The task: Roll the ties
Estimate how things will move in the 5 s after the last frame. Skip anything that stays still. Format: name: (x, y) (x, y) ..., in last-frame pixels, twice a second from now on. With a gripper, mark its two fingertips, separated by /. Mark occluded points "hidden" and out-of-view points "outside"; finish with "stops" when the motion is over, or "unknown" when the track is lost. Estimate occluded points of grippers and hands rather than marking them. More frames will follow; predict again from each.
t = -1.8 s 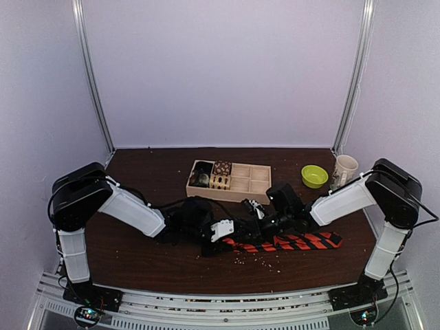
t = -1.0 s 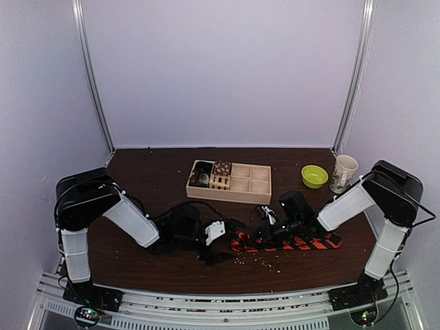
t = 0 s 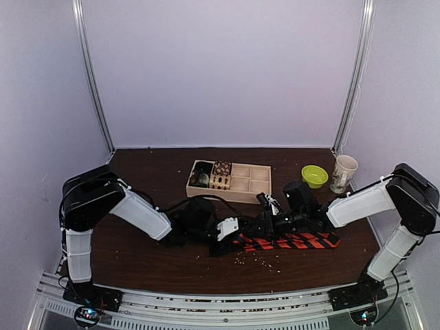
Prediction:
red and black striped tie: (287, 241) (287, 241) (286, 241) (286, 240) (278, 238) (278, 239) (278, 238) (278, 238) stops
robot's left gripper: (240, 239)/(241, 248) (239, 237)/(241, 251) (237, 233)/(241, 252) (251, 234)/(253, 244) (238, 235)/(240, 244) (238, 235)/(240, 244) (239, 236)/(240, 245) (236, 230)/(238, 248) (237, 231)/(241, 251) (246, 234)/(247, 243) (242, 235)/(244, 243)
robot's right gripper: (243, 233)/(250, 236) (243, 241)/(243, 241) (252, 240)/(252, 240) (251, 240)/(251, 240) (247, 236)/(252, 237) (253, 236)/(259, 237) (235, 235)/(240, 238) (241, 237)/(241, 238) (250, 238)/(250, 238) (250, 236)/(252, 237) (244, 229)/(250, 232)

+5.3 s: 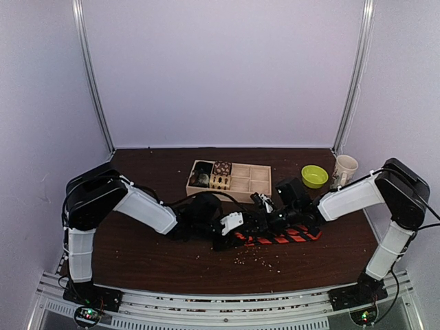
robot's left gripper: (242, 234)/(244, 244) (241, 226)/(245, 246) (245, 224)/(252, 243) (249, 222)/(256, 242) (260, 227)/(264, 238) (257, 231)/(259, 240) (257, 231)/(258, 241) (254, 230)/(256, 243) (249, 230)/(254, 248) (258, 227)/(264, 244) (258, 229)/(262, 238)
robot's right gripper: (243, 233)/(244, 233) (253, 234)/(254, 234) (259, 235)/(259, 235) (262, 235)/(262, 235) (261, 235)/(261, 235) (264, 231)/(269, 234) (253, 226)/(259, 230) (256, 229)/(256, 229) (267, 230)/(268, 230) (270, 232)/(270, 232) (261, 232)/(261, 232)

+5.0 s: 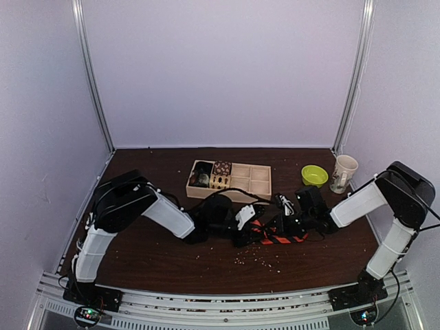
red and black striped tie: (276, 232) (265, 239) (259, 237) (246, 230) (248, 231) (249, 232) (249, 232) (249, 232) (248, 231) (251, 230) (254, 230)
robot's left gripper: (261, 229)/(264, 238) (247, 234)/(249, 244) (243, 231)/(245, 240) (233, 227)/(236, 236) (233, 231)/(235, 240) (235, 232)/(236, 241) (235, 232)/(236, 241) (235, 232)/(236, 241) (236, 228)/(239, 244) (243, 223)/(247, 242) (254, 228)/(256, 236)
robot's right gripper: (263, 232)/(263, 232) (259, 232)/(265, 234) (261, 239)/(264, 240) (257, 232)/(259, 232) (257, 232)/(258, 232) (255, 226)/(263, 230) (237, 227)/(243, 232) (237, 229)/(237, 229) (248, 233)/(248, 233) (257, 235)/(257, 235) (258, 234)/(260, 235)

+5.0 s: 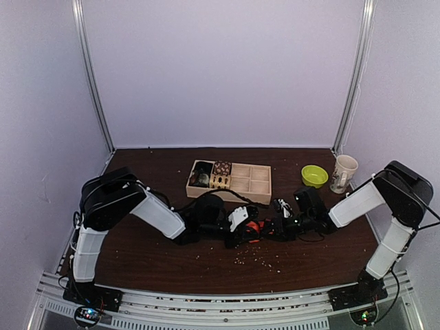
red and black striped tie: (254, 230) (250, 227) (246, 224) (246, 228) stops
robot's left gripper: (254, 228)/(256, 236) (249, 229)/(251, 237) (246, 220)/(248, 227) (242, 228)/(244, 235) (241, 228)/(243, 236) (240, 226)/(243, 238) (248, 221)/(251, 234) (250, 224)/(252, 233) stops
robot's right gripper: (259, 233)/(262, 235) (256, 227)/(259, 228) (256, 231)/(259, 232) (255, 230)/(261, 233) (243, 219)/(249, 224) (246, 226)/(247, 227) (254, 228)/(255, 228) (257, 226)/(263, 230) (258, 223)/(267, 229) (253, 226)/(259, 231) (252, 227)/(253, 228)

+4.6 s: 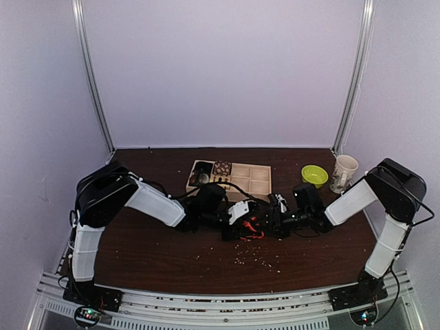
red and black striped tie: (250, 228) (248, 228) (247, 228) (250, 210) (255, 152) (253, 147) (244, 161) (242, 168) stops
robot's left gripper: (250, 225)/(252, 233) (249, 224)/(251, 235) (239, 225)/(243, 240) (220, 210)/(232, 234) (209, 205)/(224, 224) (207, 205)/(222, 223) (206, 206)/(220, 224) (205, 207)/(219, 225) (205, 207)/(219, 224) (203, 197)/(220, 212) (179, 164)/(203, 173)
robot's right gripper: (251, 226)/(258, 232) (252, 227)/(253, 228) (252, 227)/(253, 228) (256, 208)/(257, 208) (266, 156)/(268, 155) (256, 143)/(257, 141) (248, 159)/(249, 157) (243, 166)/(243, 164) (243, 172)/(243, 169) (240, 169)/(247, 146) (259, 134)/(278, 113)

